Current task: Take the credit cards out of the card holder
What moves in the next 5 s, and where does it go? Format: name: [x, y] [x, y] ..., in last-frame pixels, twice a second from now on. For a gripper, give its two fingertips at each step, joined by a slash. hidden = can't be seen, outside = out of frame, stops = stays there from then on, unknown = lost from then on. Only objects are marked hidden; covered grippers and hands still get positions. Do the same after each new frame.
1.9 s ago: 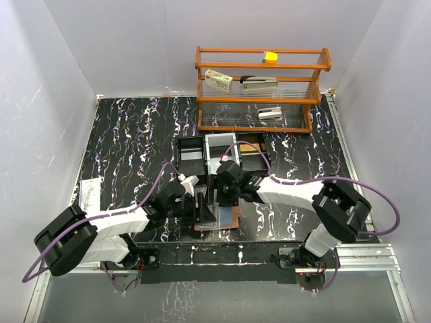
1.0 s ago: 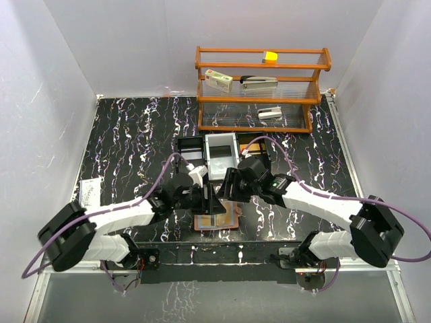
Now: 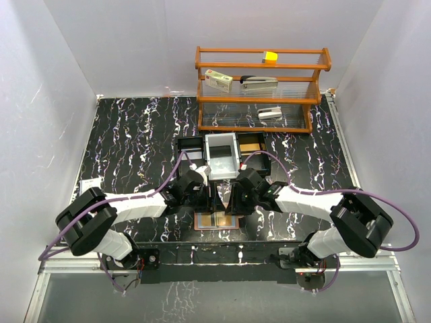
gold credit card: [224, 215] [224, 215] [223, 215] [222, 215] [222, 215] [221, 214] [219, 212] [219, 212] [217, 210] [210, 205] [205, 202]
robot's left gripper: [215, 209]/[225, 209] [217, 212]/[224, 211] [218, 213]/[222, 212] [219, 214]/[223, 212] [217, 214]/[221, 213] [216, 214]/[217, 214] [214, 213]/[215, 212] [215, 213]/[218, 213] [218, 212]/[219, 212] [209, 206]/[209, 206] [203, 204]/[204, 203]

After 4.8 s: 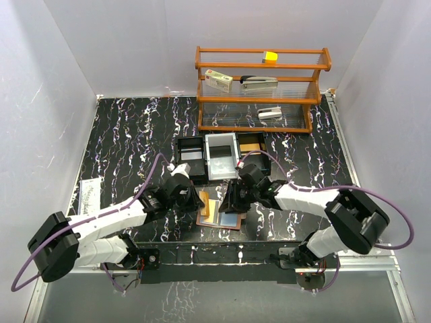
gold credit card: [204, 203] [208, 199] [212, 194] [216, 190] [217, 190] [220, 189] hidden hidden hidden hidden hidden
robot's left gripper: [203, 204]/[204, 204] [207, 198]/[208, 197] [205, 193]/[206, 192] [214, 191]/[214, 191] [215, 191]/[215, 192] [218, 191]/[218, 191] [199, 186]/[212, 185] [177, 190]/[197, 187] [165, 177]/[188, 179] [162, 175]/[184, 179] [161, 177]/[184, 181]
robot's right gripper: [220, 210]/[225, 211] [212, 201]/[225, 203] [218, 184]/[229, 185] [216, 189]/[221, 189] [219, 192]/[220, 192] [220, 192]/[220, 192] [224, 174]/[225, 173] [251, 147]/[253, 146] [253, 142]/[254, 141] [249, 141]/[250, 140] [251, 146]/[252, 145]

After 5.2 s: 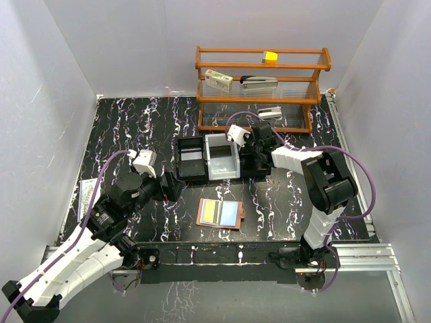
robot's left gripper: [162, 177]/[184, 182] [163, 178]/[185, 182] [165, 181]/[187, 185] [167, 183]/[190, 187] [172, 187]/[194, 189] [175, 190]/[197, 189] [180, 192]/[201, 190] [184, 195]/[203, 195] [194, 205]/[207, 205] [200, 210]/[205, 210] [202, 212]/[205, 212]
robot's right gripper: [251, 146]/[252, 144] [250, 149]/[252, 143] [250, 151]/[254, 144] [250, 149]/[255, 141] [246, 121]/[263, 115] [233, 183]/[241, 187] [218, 203]/[225, 206] [215, 212]/[221, 215] [213, 212]/[217, 214] stops

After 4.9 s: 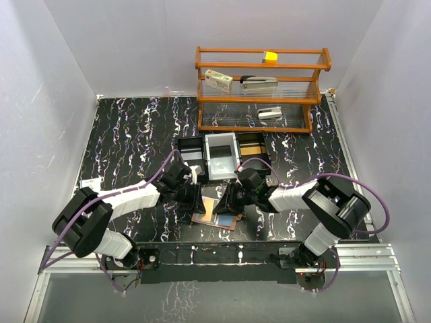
gold card with black stripe: [208, 210] [209, 210] [212, 211] [213, 211] [213, 211] [213, 212] [214, 212] [215, 212] [214, 212] [214, 213] [220, 203]
robot's left gripper: [202, 212]/[205, 212] [201, 212]/[203, 212] [200, 212]/[203, 212] [205, 202]/[214, 202] [207, 209]/[212, 209] [206, 210]/[210, 210] [204, 212]/[209, 212] [208, 215]/[211, 215] stops

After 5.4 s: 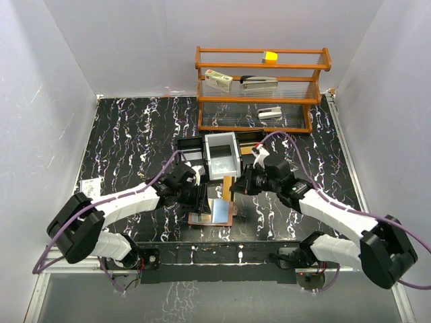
gold card with black stripe: [228, 188] [238, 171] [246, 159] [249, 151] [249, 149] [249, 149] hidden hidden hidden hidden [247, 149]
robot's left gripper: [201, 212]/[210, 212] [197, 204]/[209, 205] [187, 199]/[205, 199] [170, 196]/[193, 195] [167, 196]/[190, 192] [165, 197]/[188, 192] [165, 196]/[188, 192] [165, 196]/[188, 192] [164, 198]/[187, 194] [165, 198]/[188, 194] [169, 196]/[192, 194]
robot's right gripper: [230, 188]/[231, 188] [240, 172]/[241, 171] [251, 154]/[253, 153] [254, 146]/[255, 145] [250, 139]/[251, 138] [251, 140]/[252, 139] [251, 145]/[252, 143] [251, 151]/[252, 148] [248, 149]/[249, 147] [251, 147]/[252, 145] [250, 151]/[250, 149]

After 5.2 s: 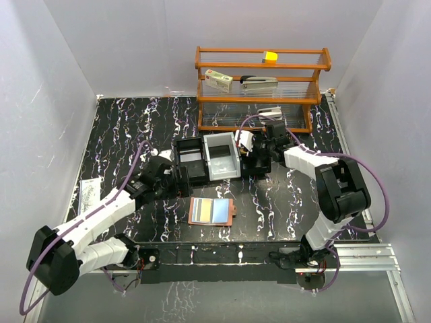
robot's left gripper: [169, 194]/[192, 191] [168, 188]/[190, 185] [170, 180]/[191, 176] [170, 176]/[190, 171] [171, 176]/[191, 171] [171, 174]/[191, 169] [172, 174]/[191, 169] [173, 170]/[192, 165] [164, 177]/[184, 171] [150, 179]/[171, 172] [145, 179]/[168, 173]
robot's right gripper: [249, 151]/[249, 149] [248, 153]/[249, 152] [247, 160]/[247, 158] [246, 151]/[246, 149] [246, 152]/[246, 149] [247, 152]/[248, 146] [249, 153]/[251, 142] [247, 145]/[253, 133] [241, 138]/[258, 138] [221, 182]/[235, 185] [200, 198]/[215, 197]

